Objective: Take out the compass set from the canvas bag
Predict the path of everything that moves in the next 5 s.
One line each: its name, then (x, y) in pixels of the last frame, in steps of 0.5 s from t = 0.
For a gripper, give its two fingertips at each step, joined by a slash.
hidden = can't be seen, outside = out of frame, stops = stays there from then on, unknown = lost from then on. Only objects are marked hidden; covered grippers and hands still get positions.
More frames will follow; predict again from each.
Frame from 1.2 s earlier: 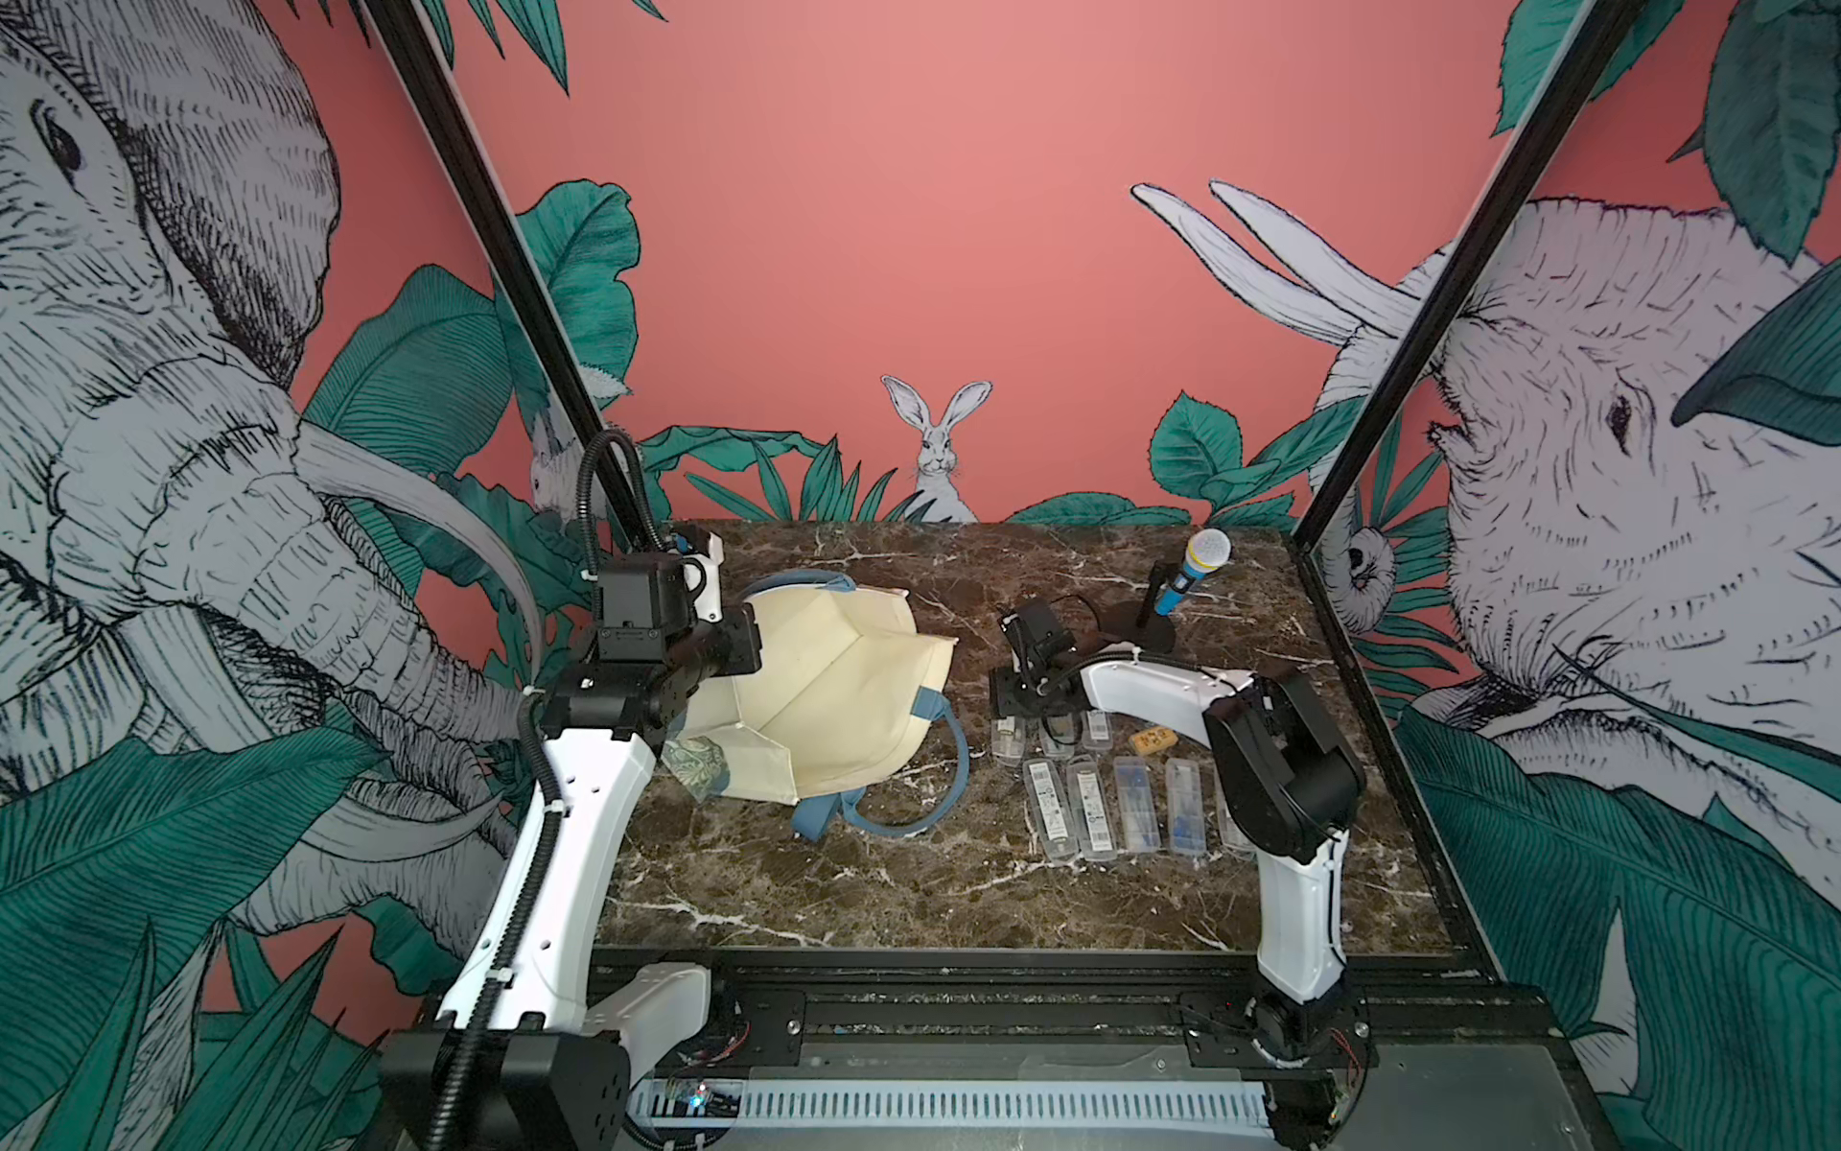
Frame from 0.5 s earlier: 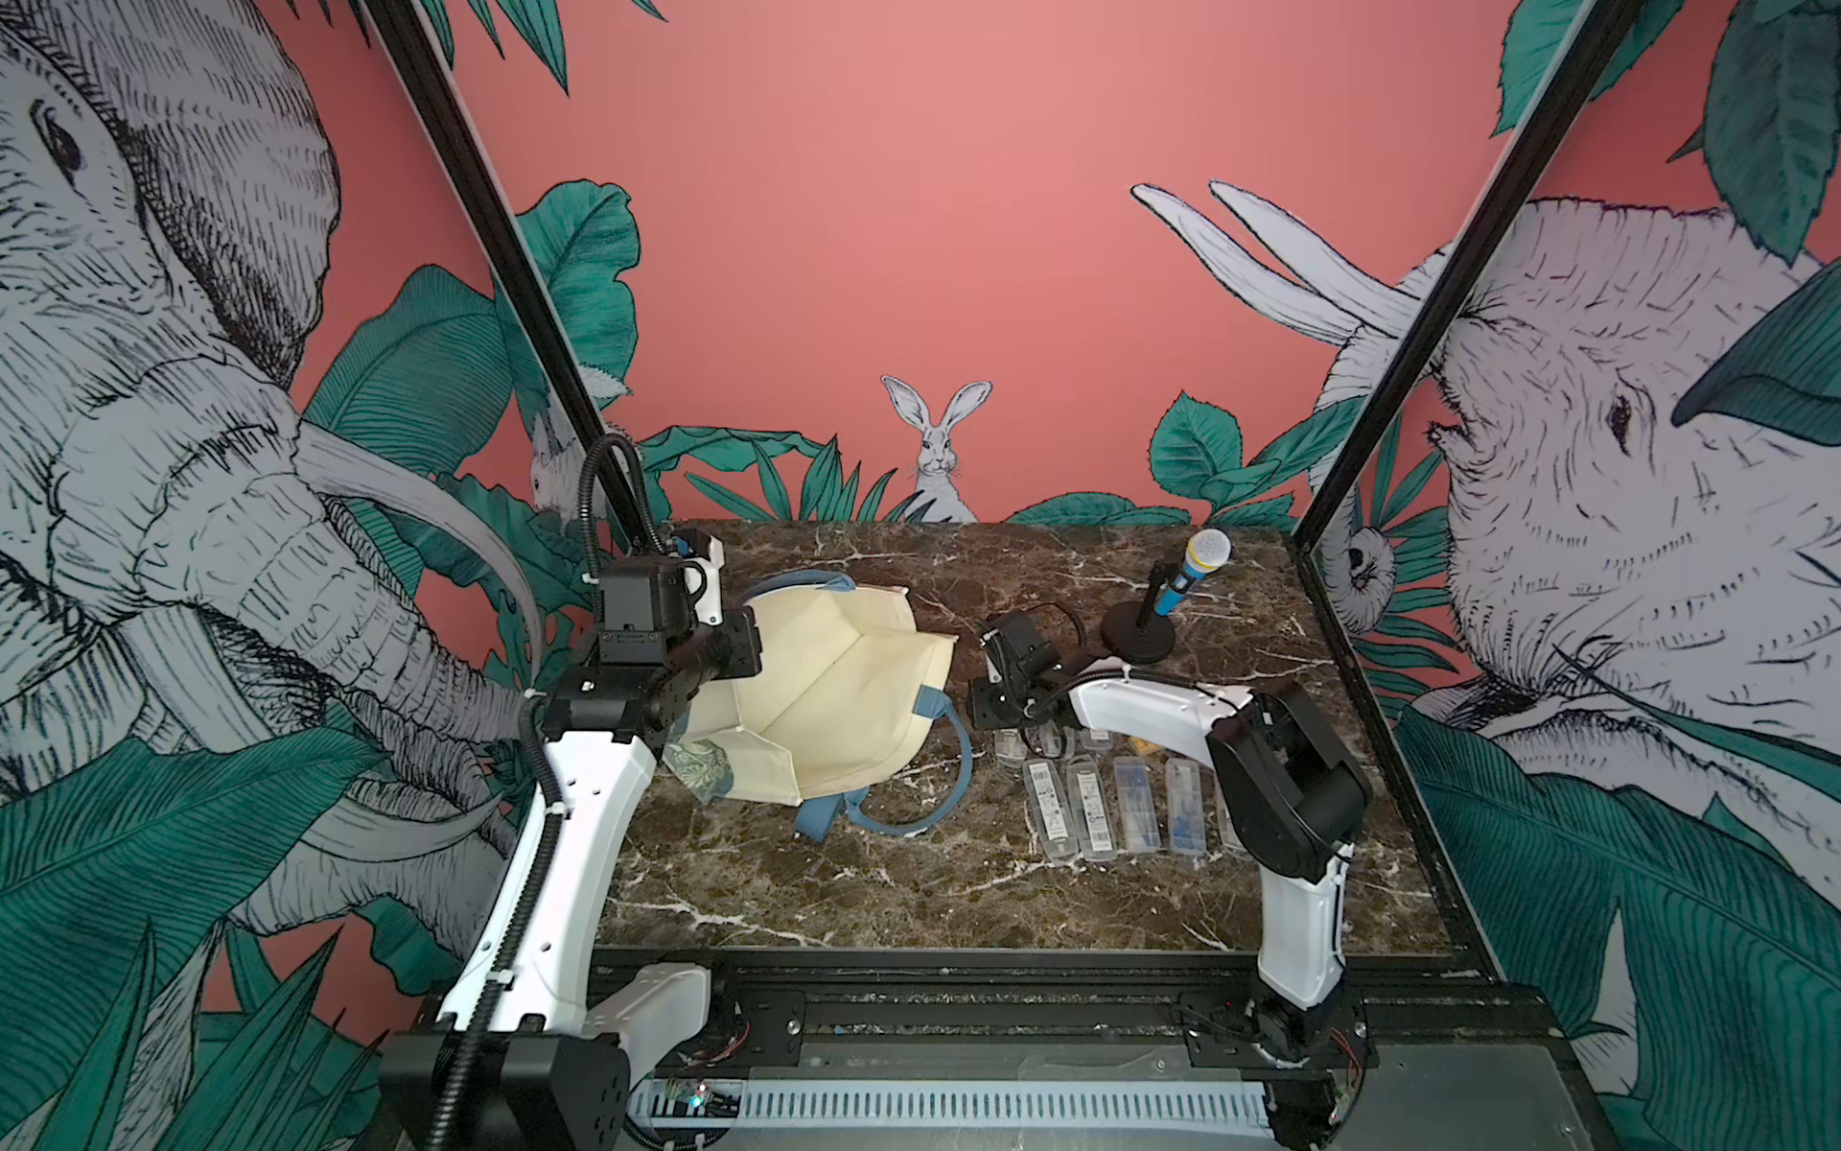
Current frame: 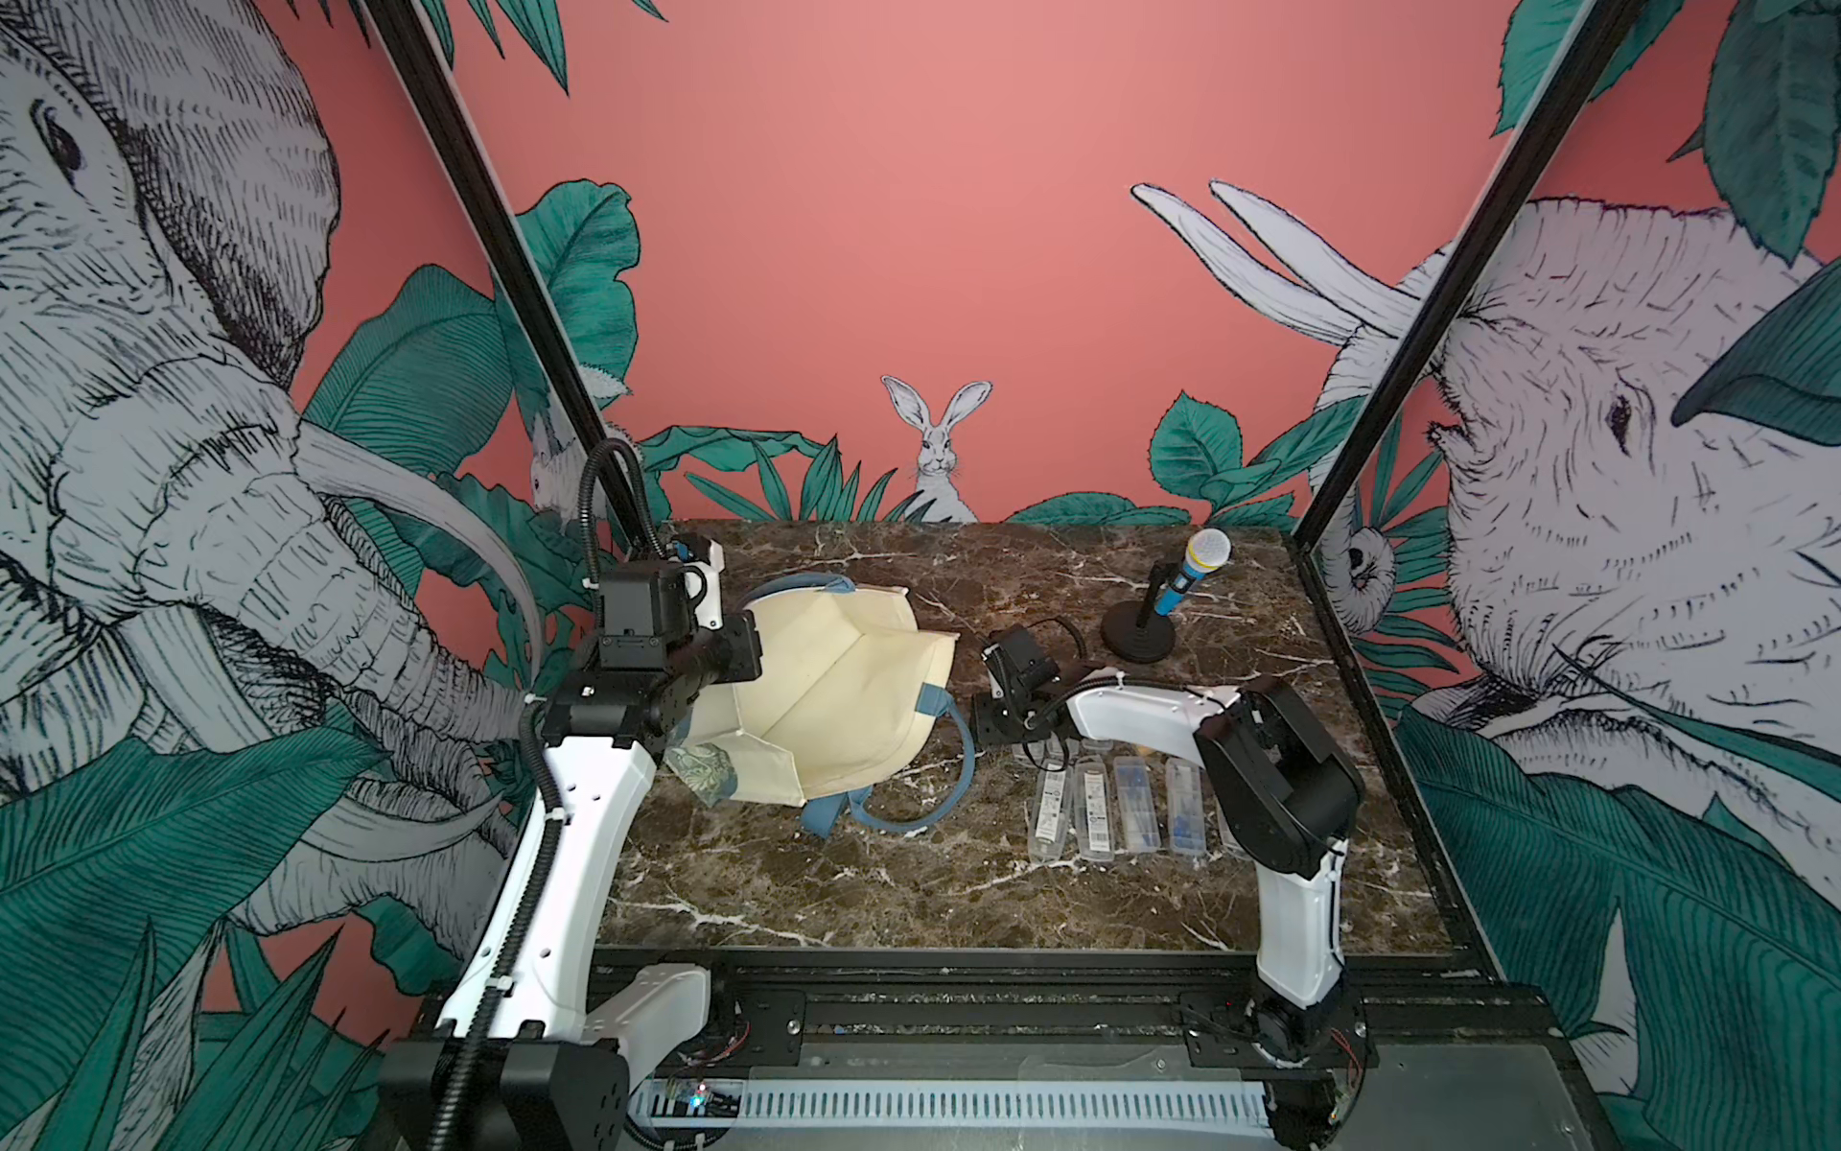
cream canvas bag with blue handles: (823, 696) (823, 696) (823, 696) (834, 678) (853, 648) (878, 658) (881, 633) stops
robot's left gripper: (752, 628)/(755, 627) (752, 628)/(756, 628) (759, 631)/(762, 631) (759, 629)/(762, 629) (773, 617)/(775, 616) (811, 661)/(828, 654) (804, 611)/(842, 605) (790, 554)/(839, 556) (839, 572)/(842, 572) (841, 594)/(842, 594) (801, 572)/(844, 565)
robot's right gripper: (969, 723)/(993, 723) (987, 707)/(1015, 714) (915, 737)/(935, 755) (905, 700)/(905, 701) (922, 594)/(923, 594) (933, 612)/(934, 612) (928, 594)/(930, 594) (929, 598)/(931, 598) (937, 580)/(940, 581) (928, 557)/(944, 563) (938, 539)/(966, 542)

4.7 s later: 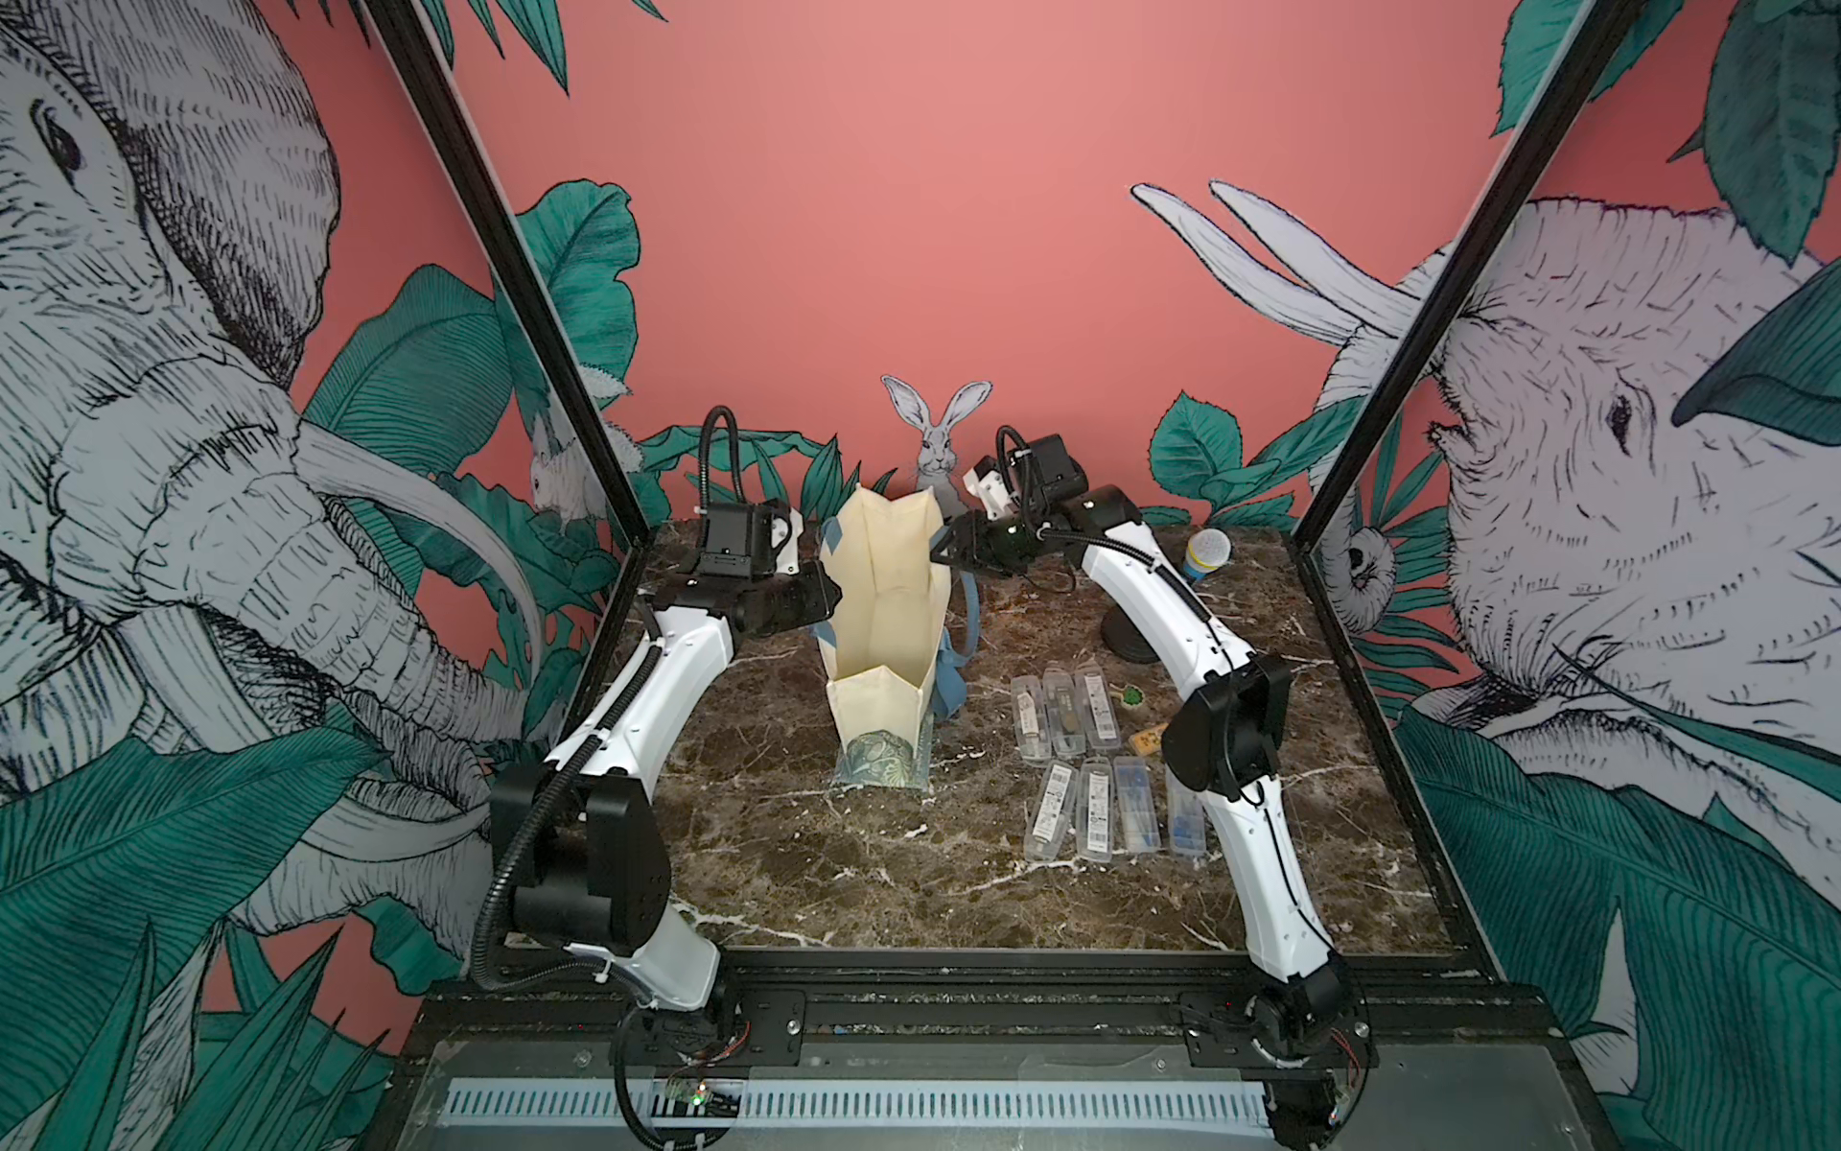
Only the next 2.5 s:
robot's left gripper: (832, 595)/(845, 591) (768, 545)/(830, 542) (725, 660)/(790, 661) (737, 675)/(795, 681) stops
robot's right gripper: (930, 554)/(949, 560) (960, 534)/(995, 525) (1113, 707)/(1169, 681) (1159, 702)/(1225, 688) (1157, 704)/(1226, 692) (1179, 692)/(1250, 691)

